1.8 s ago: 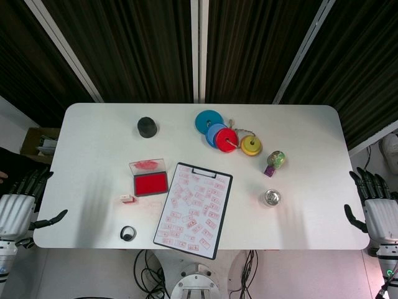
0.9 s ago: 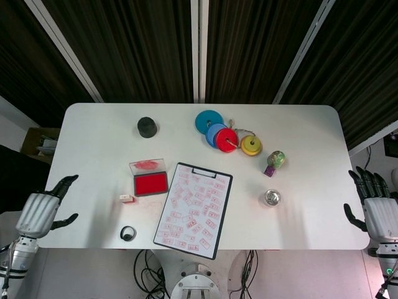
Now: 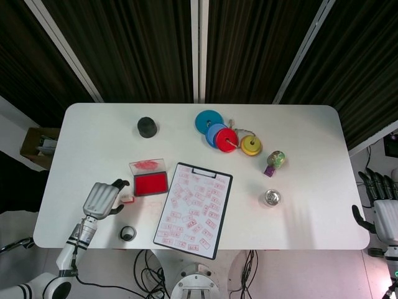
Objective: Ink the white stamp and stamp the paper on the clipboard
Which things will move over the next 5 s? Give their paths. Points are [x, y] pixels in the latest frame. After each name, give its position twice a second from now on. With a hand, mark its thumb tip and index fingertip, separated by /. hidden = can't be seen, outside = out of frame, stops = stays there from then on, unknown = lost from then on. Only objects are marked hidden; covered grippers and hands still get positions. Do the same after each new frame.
white stamp: [127, 199] [127, 199] [126, 197] [128, 197] [129, 197] [129, 197] [135, 191] [144, 185] [151, 181] stops
left robot hand: [123, 206]/[129, 184] [125, 202]/[129, 188] [124, 200]/[126, 191] [127, 201]/[130, 191] [129, 201]/[132, 193] [130, 200]/[132, 193] [136, 194]/[137, 186] [145, 188]/[146, 180] [153, 184]/[153, 177] stops
bystander's human hand: outside outside outside outside outside [18, 154]/[14, 163] [16, 155]/[12, 164] [13, 154]/[9, 164] [8, 153]/[4, 163] outside outside

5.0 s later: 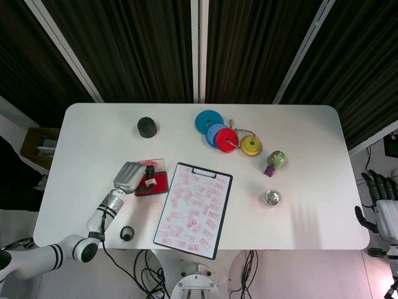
white stamp: [151, 183] [163, 204] [174, 206] [182, 208] [182, 207] [182, 207] [181, 207] [181, 207] [168, 202] [137, 195] [119, 194]
left robot hand: [152, 186]/[153, 178] [164, 207]/[165, 200] [176, 210]/[177, 202] [184, 211]/[185, 203] [184, 210]/[185, 203] [184, 210]/[184, 203] [184, 210]/[184, 203] [183, 210]/[183, 203] [170, 205]/[170, 197] [140, 198]/[139, 190] [121, 197]/[120, 189]

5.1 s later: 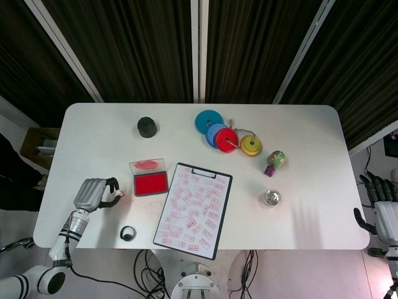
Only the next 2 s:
left robot hand: [119, 197]/[117, 189] [118, 198]/[115, 191] [117, 199]/[118, 189] [115, 199]/[118, 184] [112, 198]/[115, 179]

